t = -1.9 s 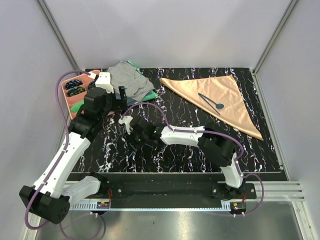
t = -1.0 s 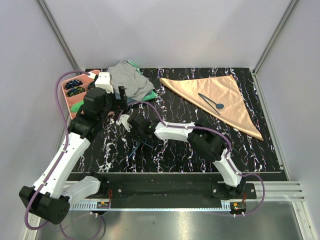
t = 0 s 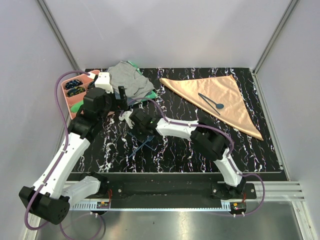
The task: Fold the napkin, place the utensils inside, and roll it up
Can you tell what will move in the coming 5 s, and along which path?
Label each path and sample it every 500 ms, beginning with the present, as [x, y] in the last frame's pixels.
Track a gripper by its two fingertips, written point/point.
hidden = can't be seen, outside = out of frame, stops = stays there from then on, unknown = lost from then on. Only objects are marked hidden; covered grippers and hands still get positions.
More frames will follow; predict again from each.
blue fork: [142, 146] [142, 146] [142, 146] [142, 146] [142, 146] [141, 145] [142, 145] [143, 144] [162, 133] [209, 93] [215, 95]
robot's right gripper: [138, 138]/[138, 138] [140, 134]/[140, 133] [149, 147]/[152, 142] [143, 148]/[145, 138] [143, 149]/[144, 140] [141, 147]/[142, 137] [140, 143]/[140, 140] [141, 143]/[141, 143] [161, 132]/[161, 132] [210, 98]/[210, 98] [215, 96]/[215, 96]

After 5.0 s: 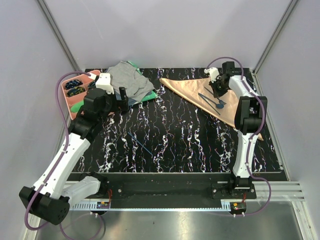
blue chopstick: [141, 143] [141, 143] [141, 143] [141, 143] [141, 143] [141, 143] [141, 143] [141, 143] [146, 143] [163, 141] [173, 137]
robot's right gripper: [215, 96]/[215, 96] [215, 99]/[215, 99] [214, 98]/[216, 96] [210, 94]/[212, 93] [170, 109]/[174, 107] [154, 111]/[165, 106] [148, 115]/[162, 109] [136, 144]/[145, 137] [139, 143]/[140, 143] [158, 142]/[158, 142] [186, 118]/[186, 118]

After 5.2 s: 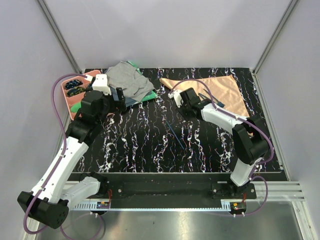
blue chopstick: [175, 135] [174, 136] [174, 136] [176, 135] [187, 132] [207, 106] stops
robot's right gripper: [185, 117]/[185, 117] [169, 131]/[172, 129] [168, 133]/[172, 131] [167, 126]/[167, 126] [176, 122]/[176, 122] [200, 96]/[200, 96] [201, 96]/[201, 96] [202, 97]/[202, 97] [196, 100]/[200, 98] [190, 103]/[194, 100] [191, 102]/[194, 99]

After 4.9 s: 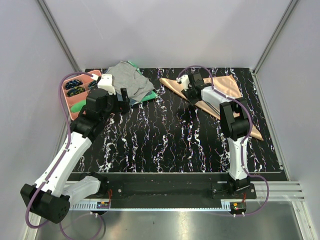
peach napkin: [218, 99] [218, 99] [218, 99] [214, 106] [203, 119] [189, 133] stops
blue fork: [214, 97] [214, 98] [214, 98] [212, 105] [202, 118] [187, 132] stops
blue chopstick: [209, 106] [209, 106] [209, 106] [208, 115] [201, 130] [186, 143] stops
blue knife: [210, 104] [210, 105] [210, 105] hidden [201, 128] [185, 141] stops
robot's right gripper: [191, 102]/[194, 99] [191, 103]/[193, 101] [192, 102]/[192, 102] [192, 116]/[192, 116] [183, 130]/[183, 130] [166, 144]/[166, 144] [178, 138]/[194, 138] [206, 139]/[219, 150] [226, 144]/[233, 159] [224, 136]/[233, 149] [219, 133]/[228, 145]

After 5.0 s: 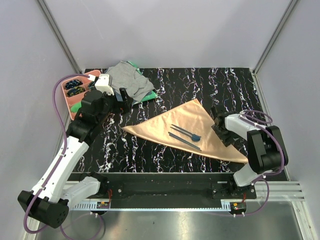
peach napkin: [188, 131] [183, 126] [182, 125] [182, 125] [182, 125] [183, 125] [183, 125] [183, 125] [181, 125] [179, 125] [176, 125]
blue fork: [186, 131] [183, 127] stops
robot's right gripper: [219, 133]/[227, 144] [213, 121]/[222, 131] [237, 129]/[244, 141] [242, 138]/[247, 148] [240, 140]/[245, 148] [241, 141]/[244, 148] [243, 139]/[244, 141] [244, 138]/[244, 138] [234, 125]/[234, 125] [205, 125]/[205, 125] [185, 127]/[185, 127]

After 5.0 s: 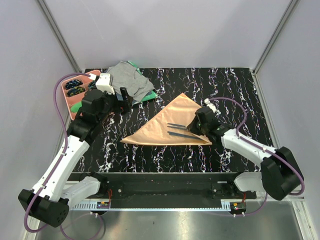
robot's left gripper: [114, 97]/[132, 97] [114, 97]/[132, 97] [114, 97]/[132, 97] [115, 98]/[133, 98] [116, 125]/[131, 120] [115, 147]/[124, 136] [119, 145]/[124, 138] [121, 144]/[124, 140] [123, 139]/[123, 139] [149, 115]/[149, 115] [183, 123]/[183, 123]
robot's right gripper: [188, 127]/[188, 127] [174, 129]/[174, 129] [170, 130]/[170, 130] [162, 132]/[172, 132] [176, 115]/[188, 116] [181, 116]/[193, 118] [182, 120]/[194, 122] [182, 121]/[194, 123] [184, 122]/[196, 124] [188, 123]/[200, 126] [195, 125]/[207, 129]

